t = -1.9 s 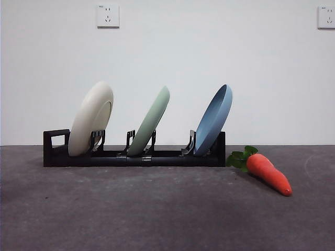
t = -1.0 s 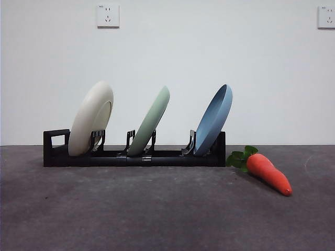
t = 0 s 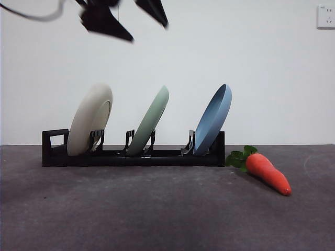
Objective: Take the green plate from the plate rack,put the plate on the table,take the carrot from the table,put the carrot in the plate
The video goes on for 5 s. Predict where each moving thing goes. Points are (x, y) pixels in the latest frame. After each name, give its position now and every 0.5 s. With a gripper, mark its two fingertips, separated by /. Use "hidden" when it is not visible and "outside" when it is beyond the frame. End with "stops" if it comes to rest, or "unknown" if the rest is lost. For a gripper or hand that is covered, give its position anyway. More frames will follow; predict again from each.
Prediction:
green plate: (149, 121) (149, 121) (149, 121) (152, 112) (154, 59) (144, 70) (145, 137) (148, 184) stops
left gripper: (133, 41)/(167, 28) (147, 94)/(180, 91) (160, 101)/(172, 102) (161, 91)/(170, 92) (164, 26)/(170, 28) (164, 57)/(169, 57) (160, 137)/(164, 142) (170, 173)/(176, 179) (189, 48)/(221, 44) outside outside
right gripper: outside outside outside outside outside outside outside outside (255, 121)/(301, 136) (248, 174)/(289, 176) (255, 171)/(275, 165)

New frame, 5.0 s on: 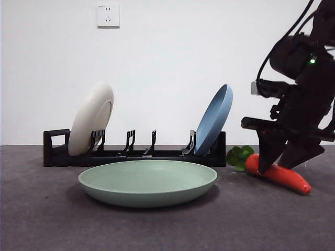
orange carrot with green leaves: (269, 170) (160, 120) (147, 167) (144, 171) stops
right gripper: (260, 174)/(280, 167) (155, 124)/(177, 122) (142, 174)/(164, 169) (150, 64)/(205, 94) outside outside outside outside outside outside outside

